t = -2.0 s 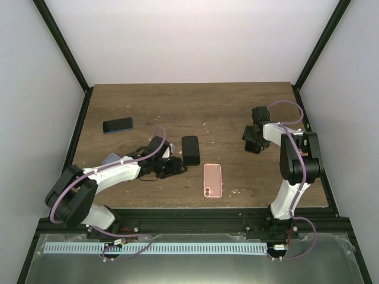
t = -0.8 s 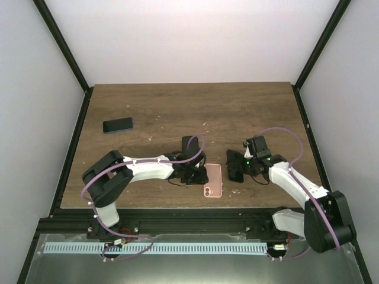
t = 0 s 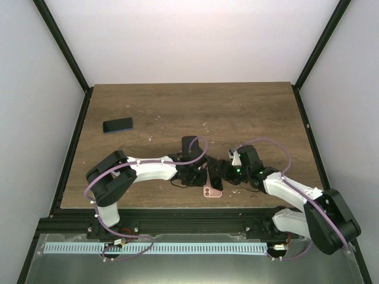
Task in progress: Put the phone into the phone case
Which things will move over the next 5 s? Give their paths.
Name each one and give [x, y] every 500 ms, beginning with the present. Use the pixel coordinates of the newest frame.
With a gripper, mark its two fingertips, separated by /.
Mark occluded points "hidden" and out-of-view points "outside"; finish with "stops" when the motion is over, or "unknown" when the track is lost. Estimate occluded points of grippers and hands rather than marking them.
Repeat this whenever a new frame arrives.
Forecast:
black phone: [216, 175] [214, 176] [214, 175] [210, 176] [210, 176] [208, 178] [206, 180] [208, 182] stops
pink phone case: [213, 180] [212, 180] [213, 180] [212, 182] [208, 185] stops
robot's left gripper: [202, 183]/[205, 183] [204, 183]/[204, 183] [204, 183]/[204, 183] [204, 184]/[204, 184] [198, 189]/[200, 188] [189, 186]/[194, 185] [185, 184]/[191, 182] [184, 186]/[189, 184] [183, 187]/[189, 185] [187, 187]/[192, 186] [195, 180]/[198, 179]
robot's right gripper: [209, 170]/[219, 175] [208, 171]/[219, 177] [208, 171]/[219, 177] [205, 173]/[217, 178] [202, 172]/[214, 177] [203, 176]/[217, 181] [199, 177]/[215, 181] [201, 180]/[218, 183] [198, 181]/[216, 182] [200, 177]/[216, 177] [207, 173]/[218, 176]

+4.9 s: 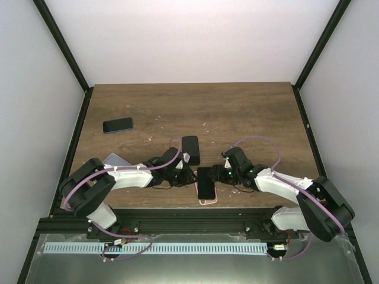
robot's right gripper: [208, 174]/[219, 177] [206, 173]/[213, 175] [210, 171]/[211, 171] [210, 174]/[211, 174] [209, 174]/[210, 175] [206, 174]/[207, 174] [206, 175]/[206, 175] [205, 175]/[205, 175] [207, 174]/[213, 175] [211, 176]/[216, 177] [209, 181]/[211, 181]

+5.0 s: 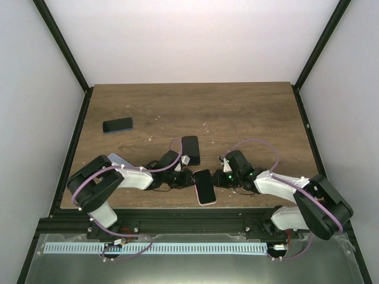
black phone: [205, 187] [201, 186] [201, 186] [201, 186] [198, 186] [193, 189] [191, 189] [191, 187] [194, 181] [196, 180] [197, 182]
pink phone case: [205, 188] [201, 187] [201, 187] [201, 187] [198, 186] [193, 189] [191, 189] [191, 187] [194, 181] [196, 180] [197, 182]
robot's left gripper: [195, 183]/[199, 181] [191, 182]/[195, 181] [188, 187]/[193, 185] [189, 190]/[193, 188] [190, 190]/[193, 189] [186, 192]/[189, 191] [184, 192]/[187, 191] [188, 188]/[189, 188] [191, 182]/[191, 182] [192, 182]/[192, 182] [195, 183]/[197, 182]
robot's right gripper: [209, 181]/[211, 181] [205, 181]/[210, 182] [205, 186]/[217, 189] [199, 183]/[211, 187] [196, 179]/[206, 184] [193, 184]/[202, 189] [190, 184]/[197, 190] [193, 183]/[199, 188] [200, 175]/[205, 178] [200, 172]/[200, 173] [199, 173]/[200, 173]

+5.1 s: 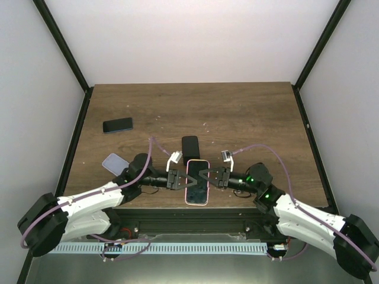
black phone: [197, 182] [197, 185] [197, 187] [197, 186] [197, 185] [198, 166] [198, 164] [198, 164] [204, 160] [213, 150] [217, 153]
pink phone case: [197, 182] [197, 185] [197, 187] [197, 186] [197, 185] [198, 166] [198, 164] [198, 164] [204, 160] [213, 150] [217, 153]
robot's left gripper: [196, 183]/[197, 182] [197, 186]/[197, 186] [196, 188]/[196, 188] [196, 187]/[197, 187] [196, 185]/[196, 185] [197, 166]/[198, 166] [197, 164]/[198, 164] [195, 165]/[198, 165] [184, 164]/[195, 164] [162, 162]/[181, 161] [133, 167]/[147, 157]
robot's right gripper: [199, 173]/[199, 174] [202, 173]/[202, 174] [204, 173]/[204, 173] [204, 171]/[205, 171] [202, 172]/[204, 173] [202, 179]/[203, 179] [204, 181]/[204, 181] [204, 180]/[204, 180] [206, 178]/[207, 179] [217, 160]/[218, 161] [222, 163]/[223, 164]

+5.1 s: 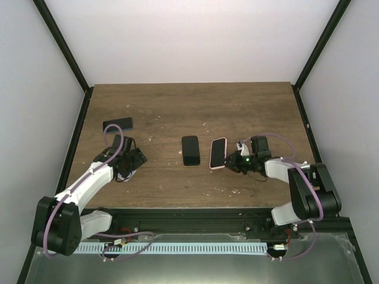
lavender phone case: [119, 167] [119, 167] [119, 167] [119, 167] [127, 167] [149, 168] [160, 169] [161, 169] [162, 169] stops
robot's left gripper: [131, 167]/[144, 157] [121, 167]/[129, 160] [124, 159]/[128, 155] [123, 163]/[126, 160] [127, 161]/[127, 161] [155, 163]/[155, 163] [166, 167]/[175, 164] [147, 165]/[153, 162] [150, 166]/[155, 163] [153, 165]/[157, 163] [157, 164]/[160, 163]
robot's right gripper: [221, 162]/[223, 163] [221, 157]/[228, 163] [221, 150]/[231, 157] [222, 149]/[232, 156] [223, 151]/[233, 158] [219, 154]/[229, 160] [212, 160]/[222, 165] [187, 167]/[194, 168] [166, 169]/[174, 168] [169, 173]/[174, 172] [172, 172]/[172, 172]

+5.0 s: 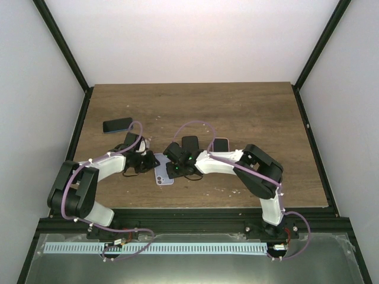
blue-edged phone: [118, 125] [118, 125] [118, 125] [118, 125] [118, 125] [119, 129] [120, 133] [127, 136] stops
robot's left gripper: [156, 165]/[159, 163] [158, 164]/[164, 161] [142, 141]/[156, 133] [109, 119]/[121, 108] [102, 114]/[112, 103] [101, 115]/[112, 104] [106, 126]/[117, 116] [120, 140]/[132, 132] [119, 140]/[137, 136] [120, 138]/[137, 136] [120, 137]/[135, 136]
robot's right gripper: [172, 172]/[172, 172] [176, 174]/[177, 174] [175, 175]/[187, 175] [171, 168]/[190, 164] [172, 169]/[192, 164] [174, 167]/[193, 162] [179, 166]/[198, 161] [194, 163]/[211, 158] [196, 166]/[213, 161] stops

